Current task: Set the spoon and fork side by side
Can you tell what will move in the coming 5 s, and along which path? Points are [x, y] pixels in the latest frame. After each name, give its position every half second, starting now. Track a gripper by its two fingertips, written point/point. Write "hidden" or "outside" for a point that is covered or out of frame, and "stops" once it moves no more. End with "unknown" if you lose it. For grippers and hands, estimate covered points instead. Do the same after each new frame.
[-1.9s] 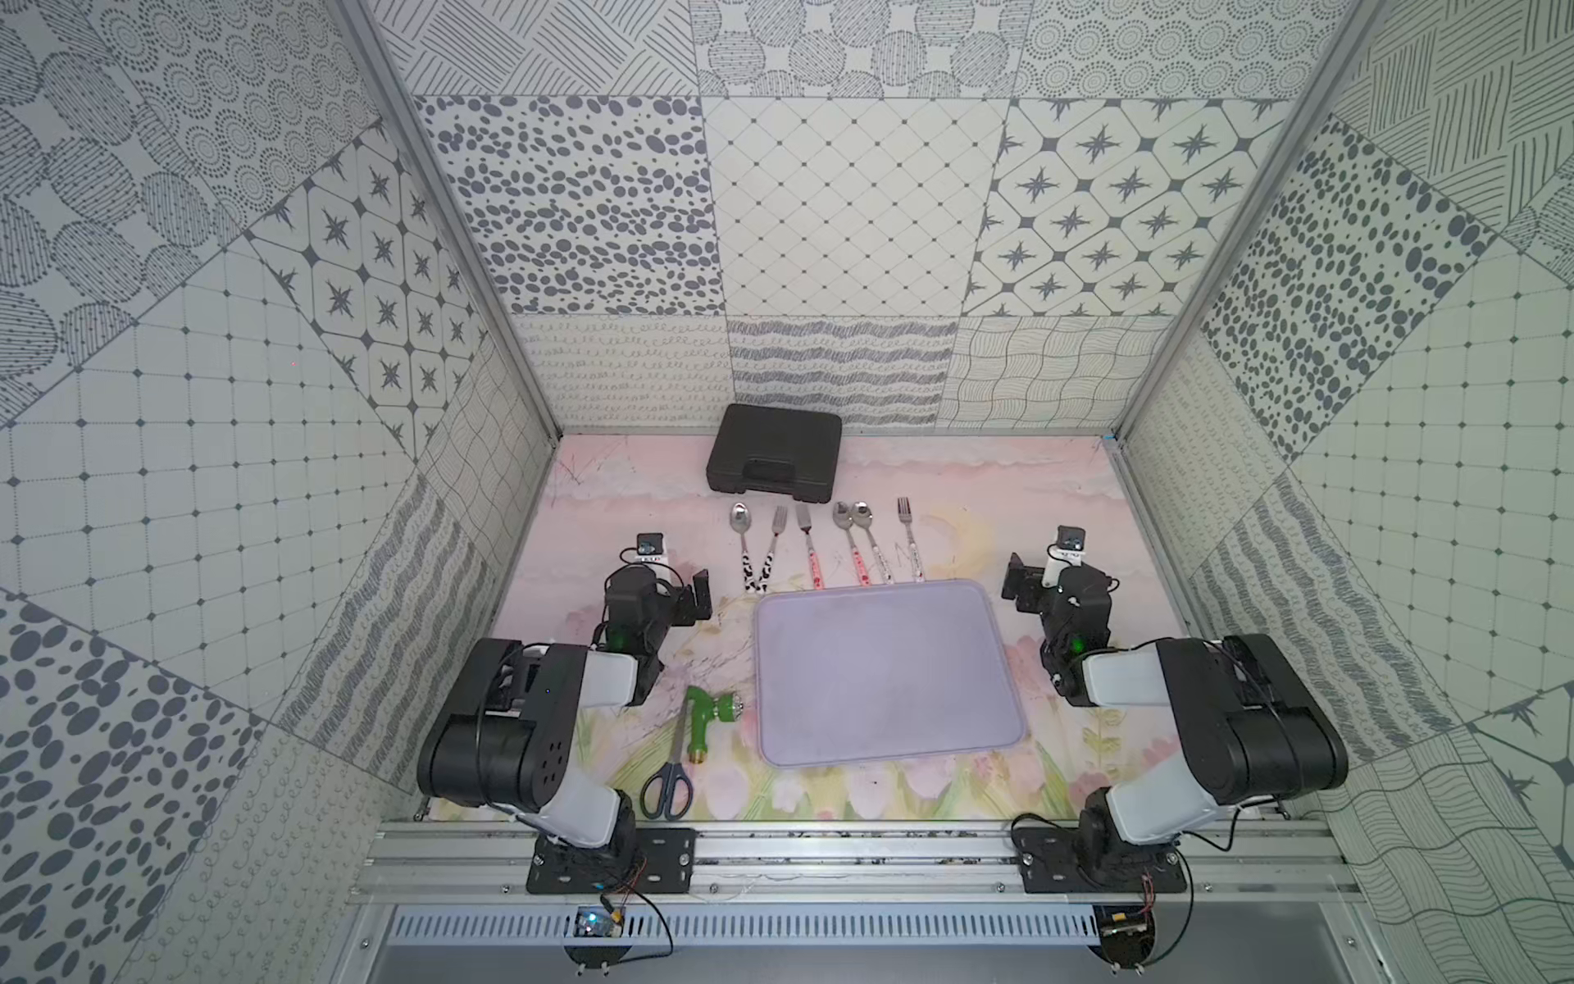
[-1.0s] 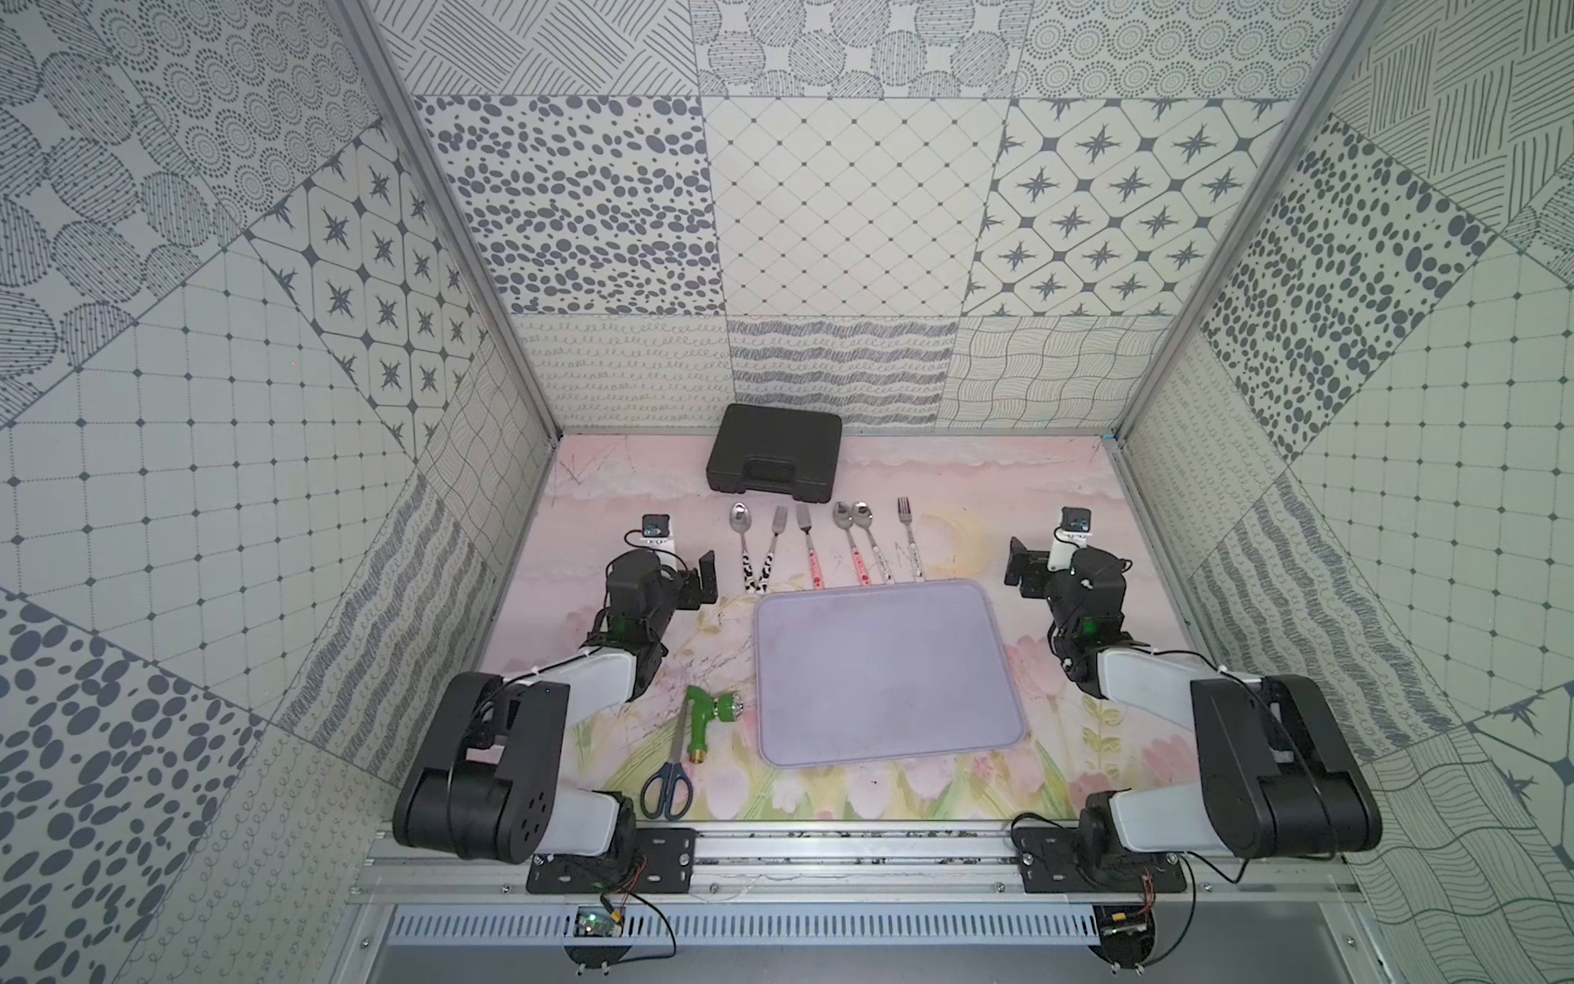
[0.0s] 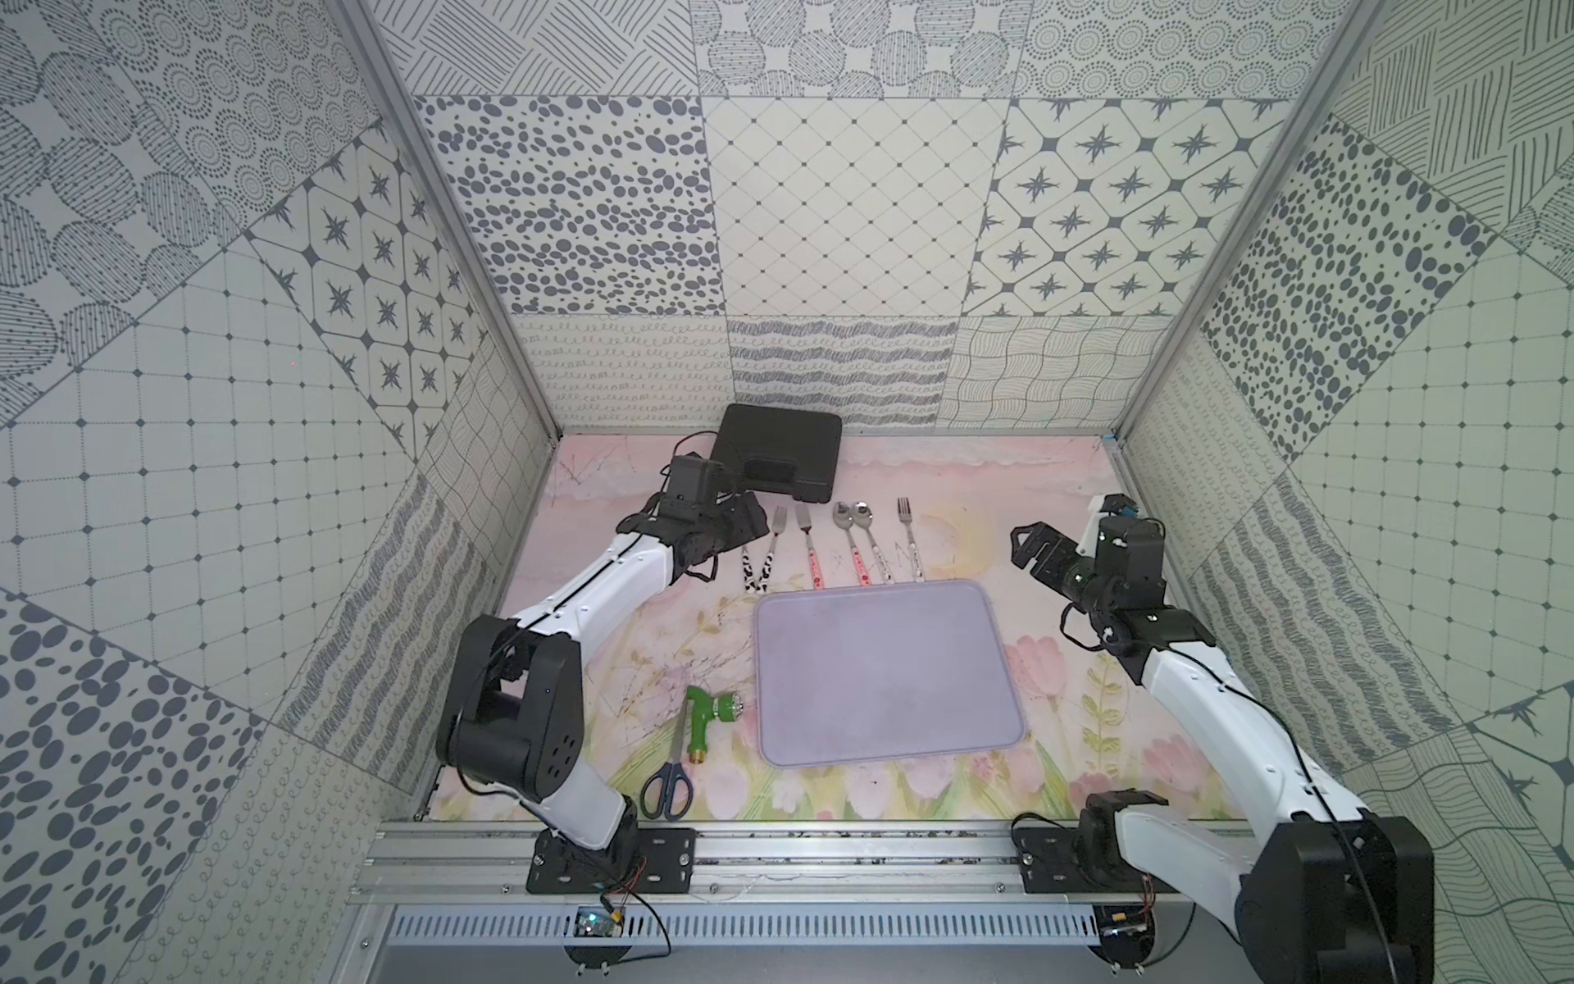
fork with cow-print handle: [772, 546] [772, 546] [772, 546] [772, 546] [775, 546] [777, 544] [782, 548] [782, 610] [780, 662] [775, 691] [775, 694]
robot's left gripper: [716, 529]/[760, 511] [760, 540]/[797, 531] [765, 559]/[794, 554] [765, 557]/[786, 555] [774, 554]/[779, 553] [776, 548]/[781, 548] [782, 547]/[788, 547] [783, 613]/[789, 613] [784, 668]/[790, 669] [780, 699]/[786, 698] [780, 706]/[785, 705]

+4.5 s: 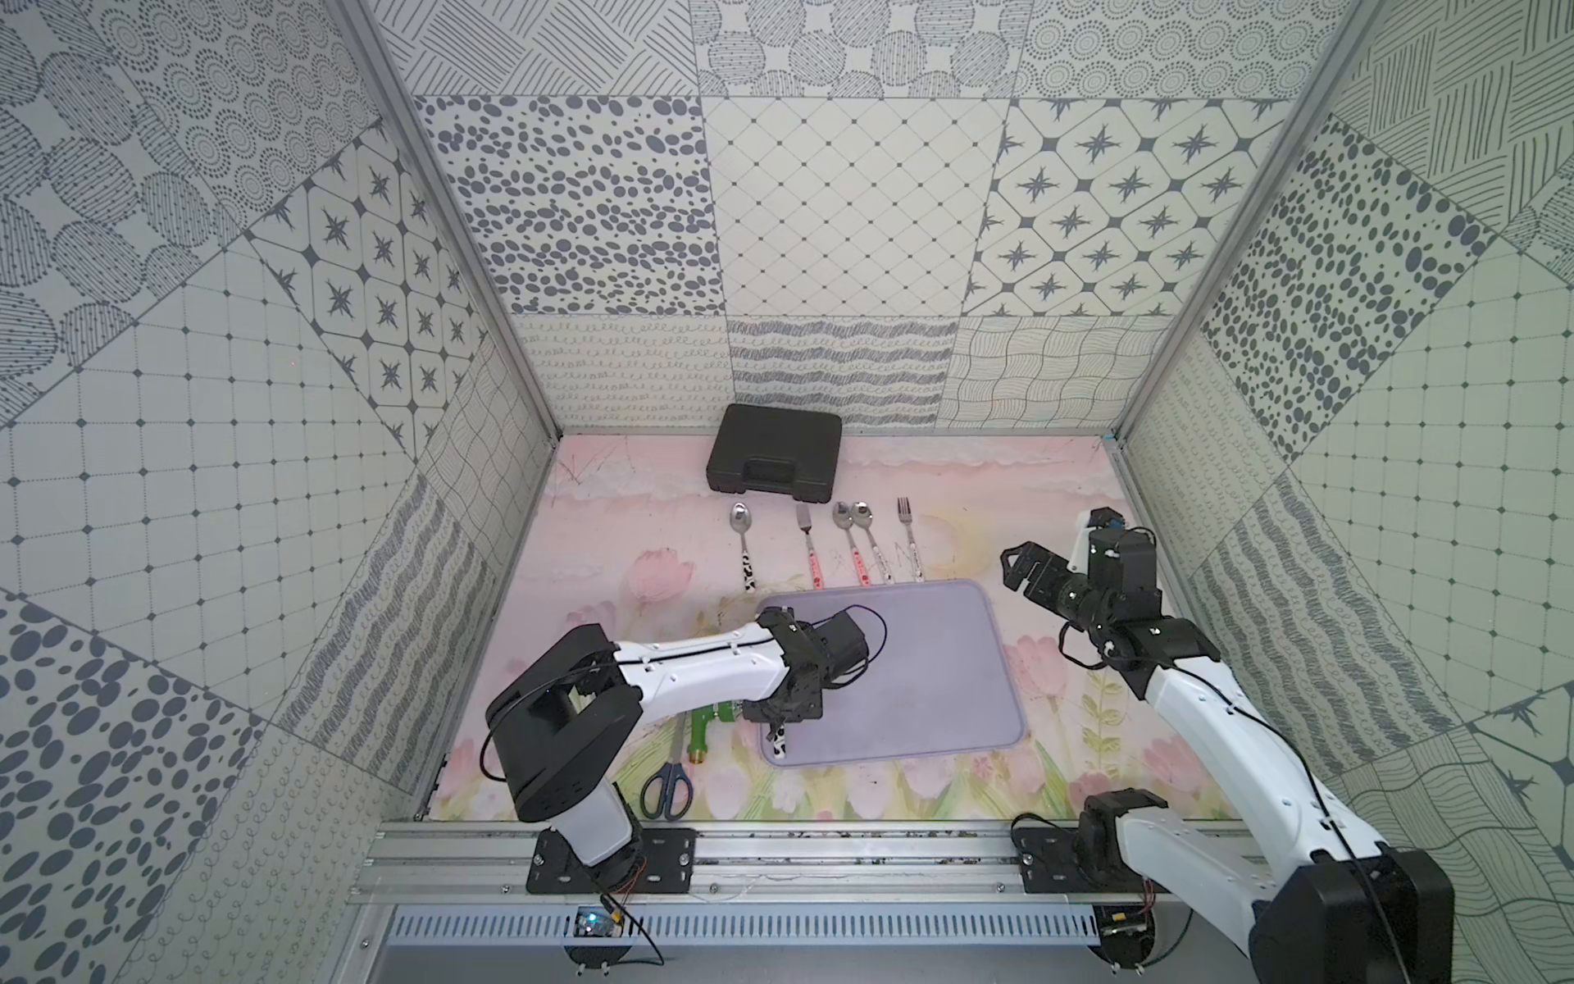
robot's left gripper: [780, 699]/[786, 699] [780, 706]/[785, 705] [778, 705]/[786, 705] [784, 689]/[805, 688] [783, 634]/[803, 632] [750, 589]/[768, 586] [739, 558]/[754, 556] [742, 550]/[753, 549] stops

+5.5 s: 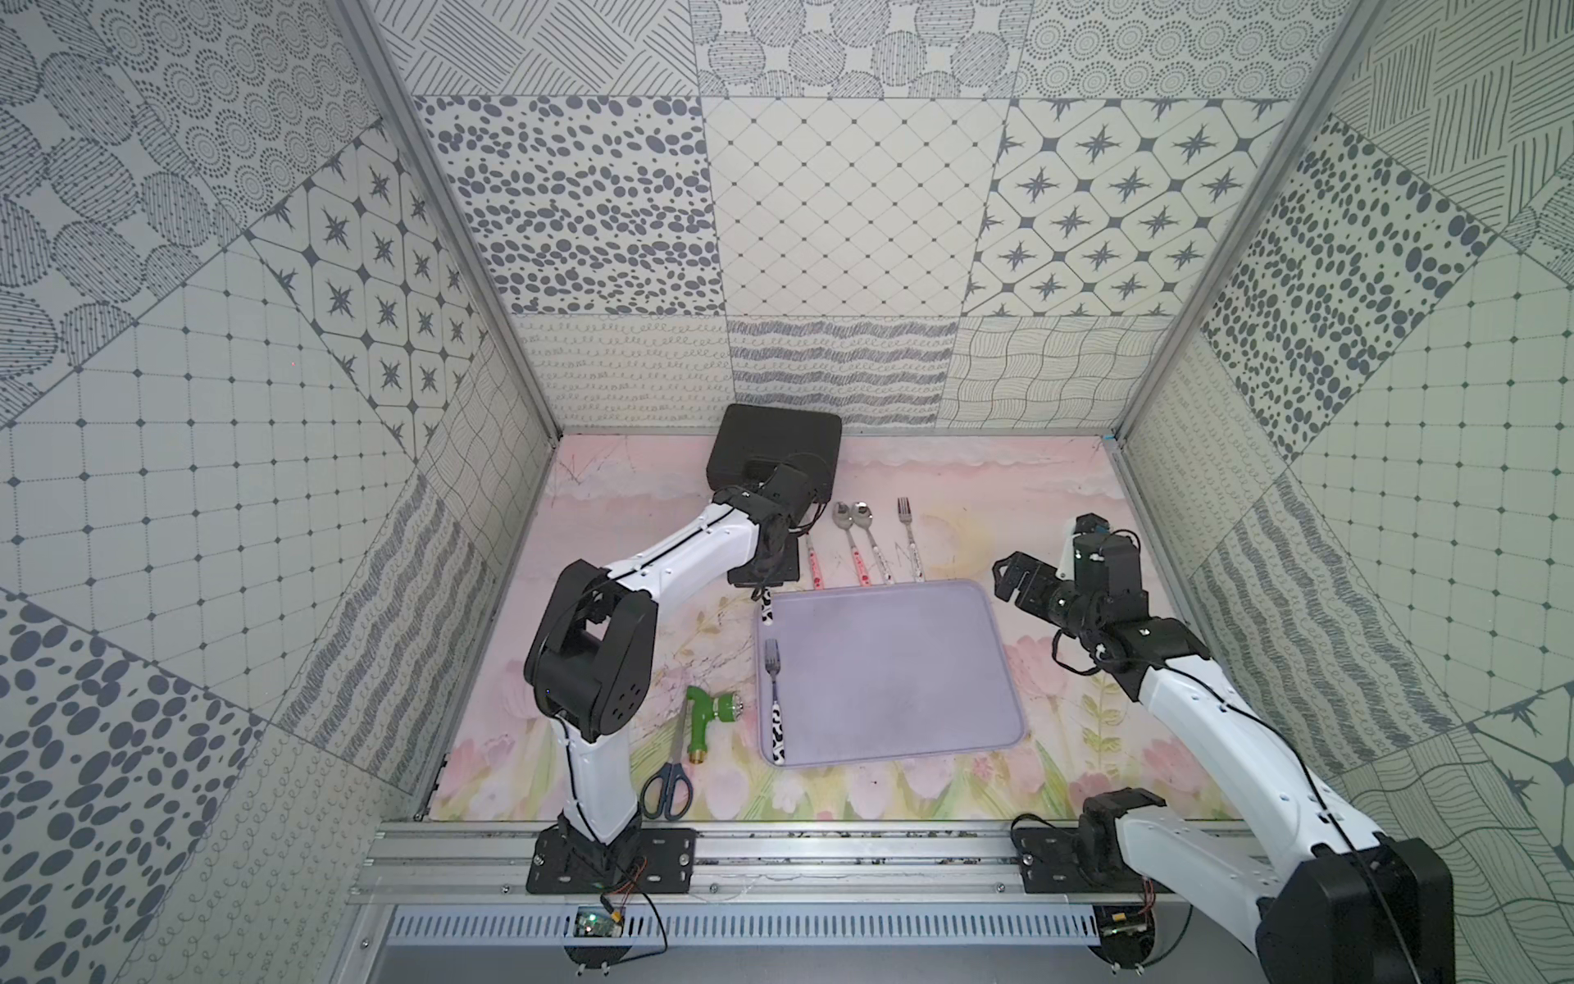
spoon with cow-print handle: [762, 573] [775, 615] [802, 662] [802, 681] [801, 691] stops
robot's left gripper: [763, 571]/[768, 571] [780, 619]/[785, 619] [810, 664]/[815, 664] [812, 690]/[818, 690] [805, 699]/[810, 699] [803, 700]/[808, 699] [802, 700]/[807, 699] [801, 699]/[806, 699] [799, 699]/[804, 698] [797, 699]/[803, 699] [792, 692]/[813, 690]

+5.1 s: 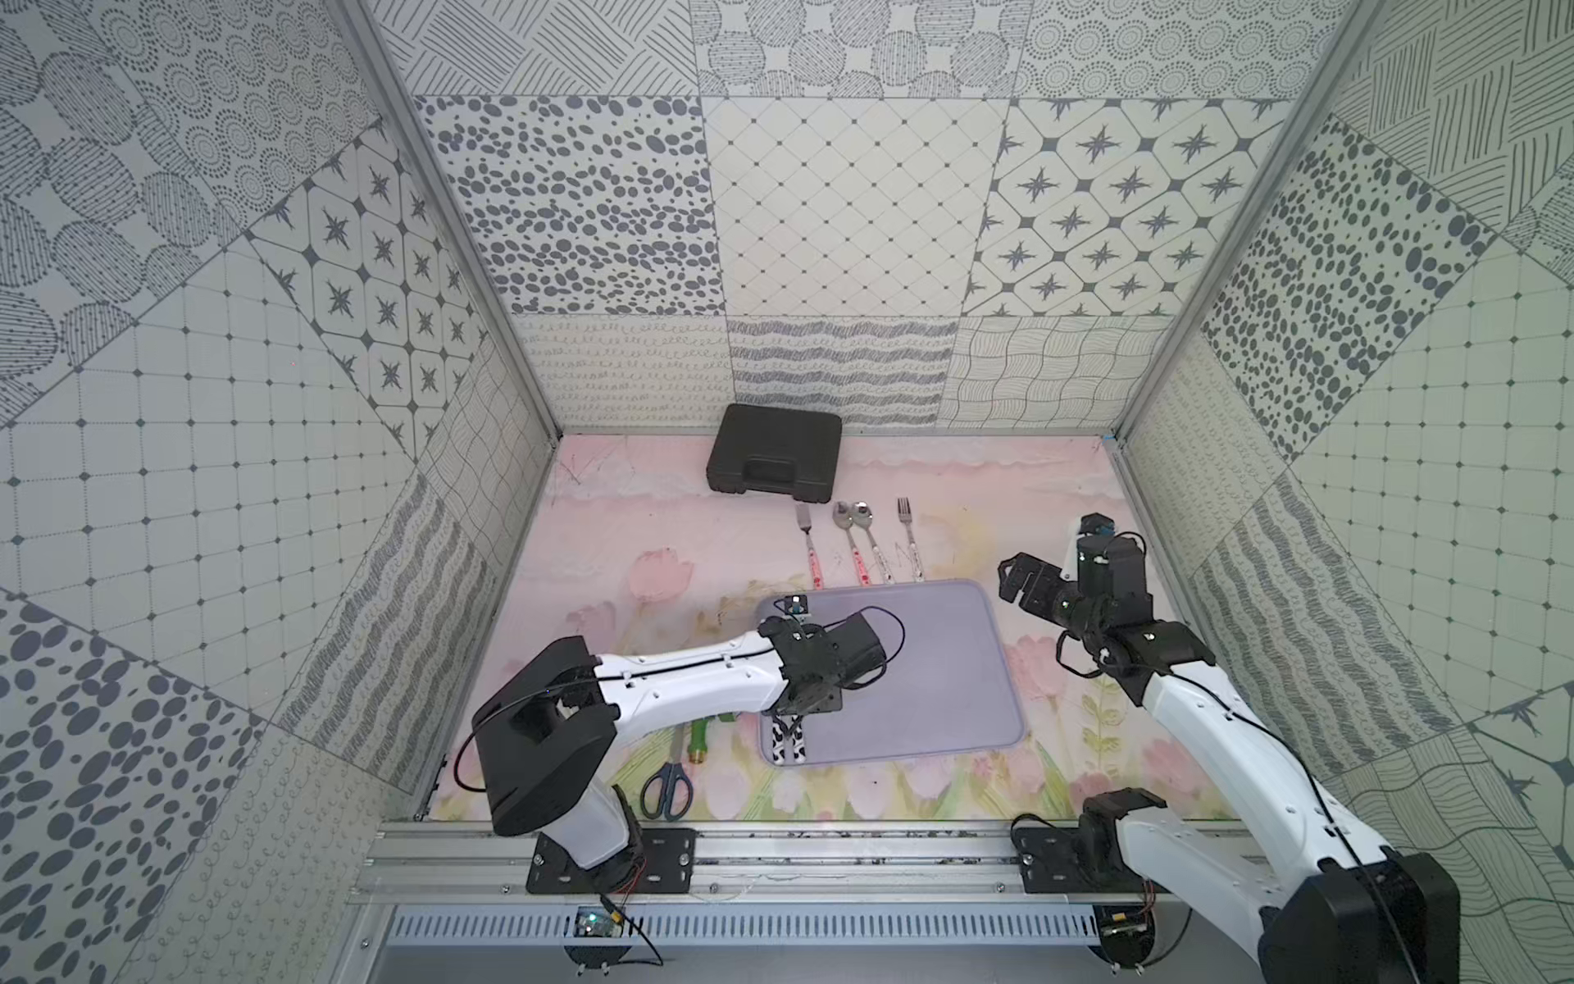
fork with pink handle: [809, 544] [809, 544] [809, 544] [809, 544] [808, 544] [807, 544] [805, 547] [799, 557] [802, 589] [812, 633] [824, 682]
robot's left gripper: [794, 683]/[816, 682] [806, 610]/[832, 607] [821, 554]/[845, 552] [806, 546]/[828, 543] [805, 552]/[820, 551] [809, 552]/[814, 551] [806, 547]/[811, 547] [795, 558]/[800, 557] [806, 588]/[812, 588] [816, 642]/[822, 641] [828, 692]/[835, 692]

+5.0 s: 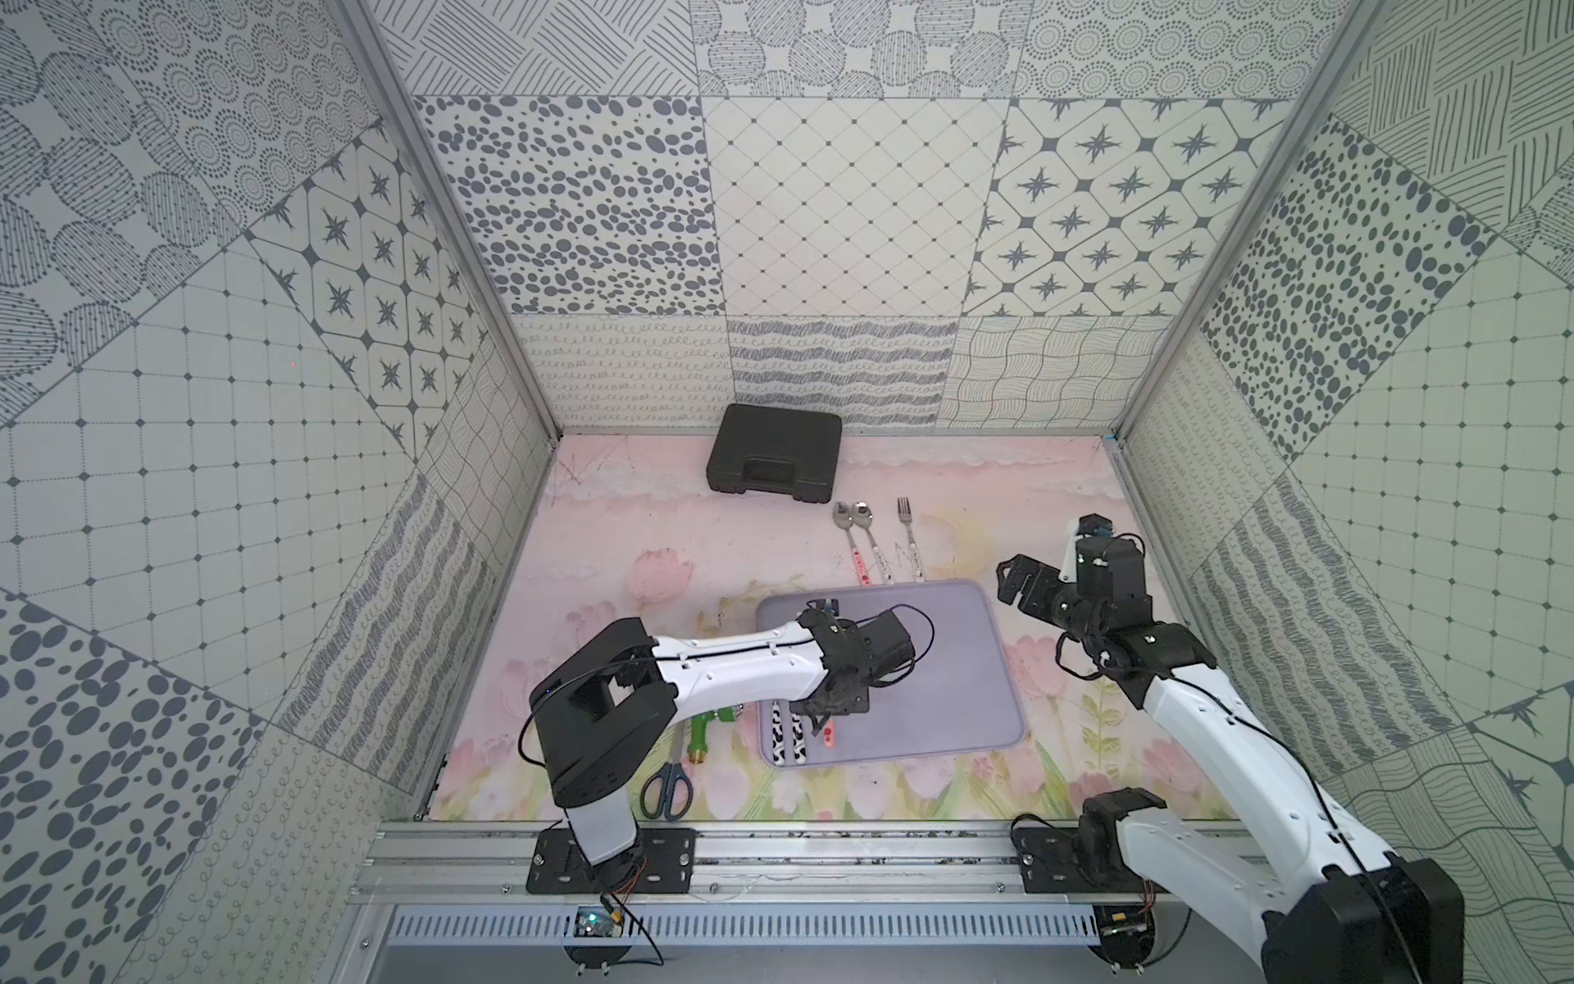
robot's left gripper: [828, 689]/[835, 689] [830, 704]/[836, 704] [830, 704]/[837, 704] [831, 704]/[837, 703] [829, 703]/[847, 702] [839, 676]/[862, 674] [838, 621]/[861, 618] [845, 577]/[867, 574] [849, 557]/[872, 553] stops

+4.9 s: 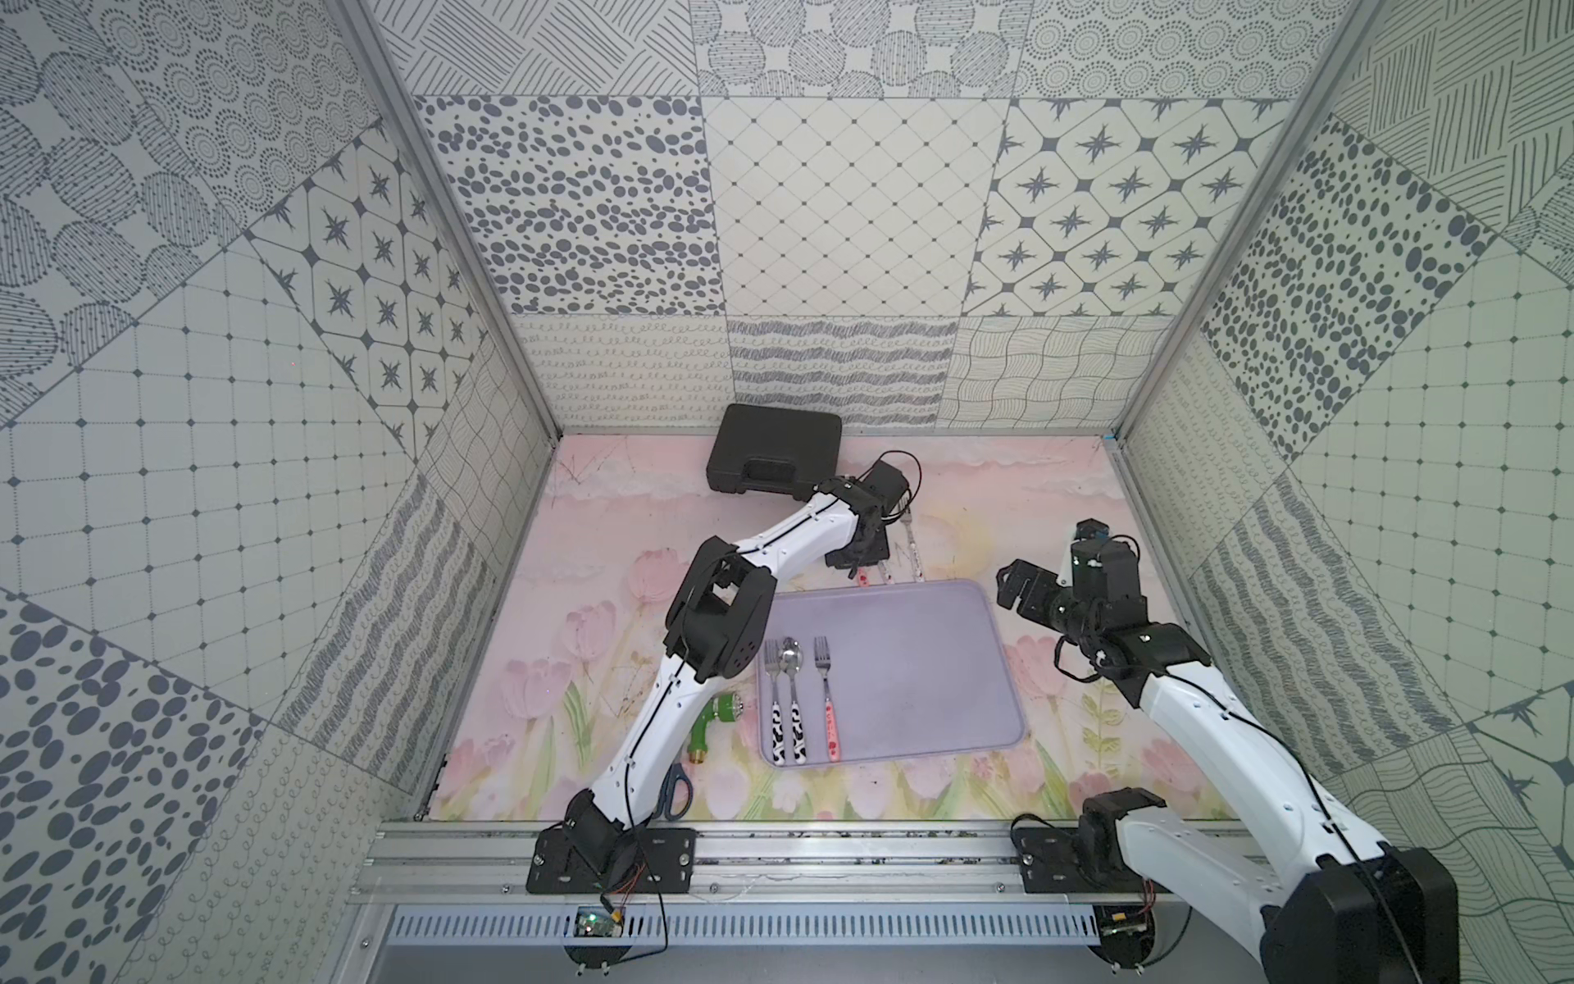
spoon with pink handle: [851, 539] [849, 541] [839, 539] [829, 556] [835, 588] [844, 639] [854, 679] [854, 694] stops
robot's left gripper: [852, 554]/[862, 553] [850, 554]/[856, 553] [839, 551]/[845, 550] [831, 567]/[838, 566] [838, 597]/[845, 596] [848, 652]/[856, 652] [862, 692]/[869, 692] [861, 707]/[869, 707] stops

